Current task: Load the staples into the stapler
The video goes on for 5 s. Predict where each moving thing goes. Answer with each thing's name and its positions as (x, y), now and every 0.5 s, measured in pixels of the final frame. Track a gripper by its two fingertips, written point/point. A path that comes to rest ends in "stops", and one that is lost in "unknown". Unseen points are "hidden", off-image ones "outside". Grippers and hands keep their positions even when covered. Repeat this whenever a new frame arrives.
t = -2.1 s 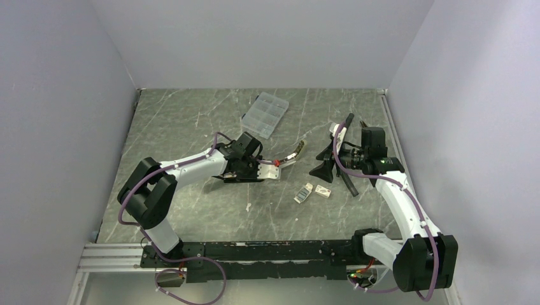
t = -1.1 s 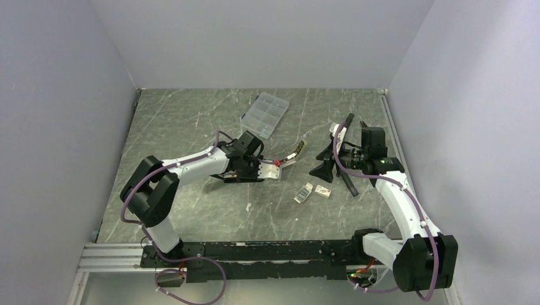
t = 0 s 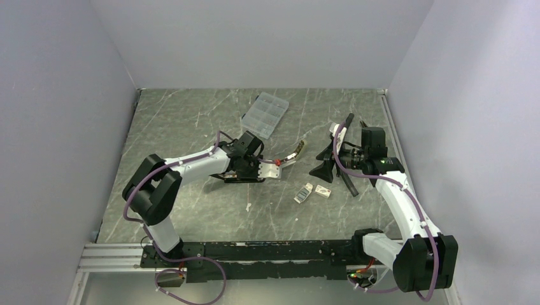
robot's left gripper: (251, 172)/(251, 175) (250, 172)/(250, 175) (251, 172)/(250, 175) (250, 173)/(250, 174) (249, 172)/(249, 173) (249, 169)/(249, 170) (248, 177)/(248, 178) (248, 198)/(248, 199) (251, 200)/(251, 201) (251, 203)/(249, 208) (238, 179)/(239, 188)
robot's right gripper: (310, 172)/(316, 158) (310, 172)/(316, 158) (310, 172)/(316, 158) (310, 172)/(316, 157) (310, 172)/(316, 157) (310, 172)/(316, 157) (310, 172)/(316, 158) (314, 169)/(322, 155) (315, 168)/(322, 155) (315, 169)/(322, 156) (296, 178)/(302, 163)

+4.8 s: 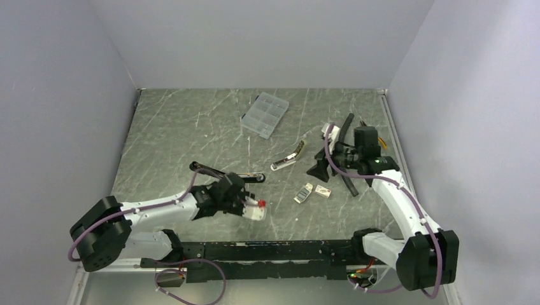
robot's left gripper: (243, 197)/(242, 204) (221, 150)/(229, 164) (186, 119)/(207, 127) (181, 115)/(204, 121) (180, 119)/(202, 124) (180, 118)/(202, 124) (179, 114)/(202, 119) stops
robot's right gripper: (307, 171)/(314, 158) (276, 193)/(279, 177) (255, 204)/(258, 189) (254, 207)/(258, 194) (256, 201)/(257, 198) (257, 195)/(257, 193) (254, 174)/(254, 171) stops

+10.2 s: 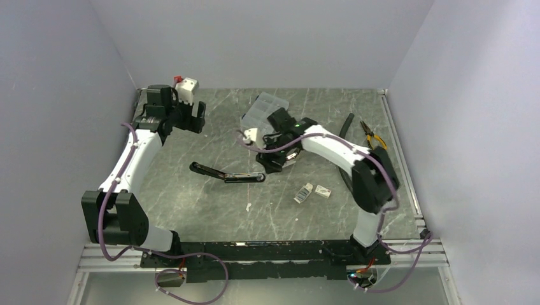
small staple strip: (305, 193) (305, 193) (305, 193) (305, 193) (305, 193) (305, 193) (305, 193) (300, 182) (283, 149) (277, 142) (277, 142)
robot's left gripper: (182, 115)/(204, 122) (198, 118)/(216, 128) (199, 120)/(217, 131) (200, 120)/(217, 131) (200, 120)/(217, 131) (200, 120)/(217, 131) (200, 120)/(217, 131) (210, 122)/(225, 133) (257, 128)/(262, 136) (272, 131)/(273, 143) (275, 133)/(275, 145)
robot's right gripper: (266, 173)/(268, 162) (294, 181)/(296, 175) (302, 188)/(303, 184) (303, 191)/(305, 189) (304, 192)/(305, 190) (305, 193)/(305, 192) (304, 192)/(304, 192) (302, 183)/(302, 183) (282, 145)/(282, 145) (279, 143)/(279, 143) (278, 143)/(278, 143)

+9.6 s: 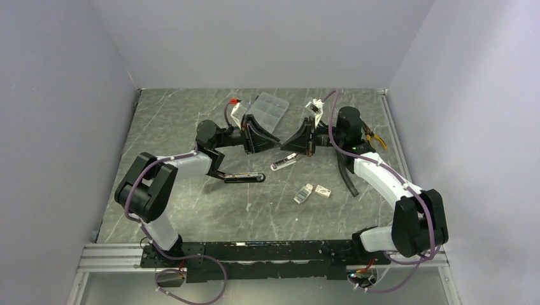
robot's left gripper: (280, 141)/(280, 144) (281, 142)/(281, 144) (281, 145)/(281, 146) (271, 146)/(271, 148) (254, 171)/(254, 173) (252, 172)/(252, 174) (250, 172)/(250, 174) stops
robot's right gripper: (281, 147)/(281, 147) (281, 147)/(281, 147) (282, 153)/(283, 149) (298, 155)/(300, 149) (306, 157)/(308, 151) (309, 157)/(312, 152) stops

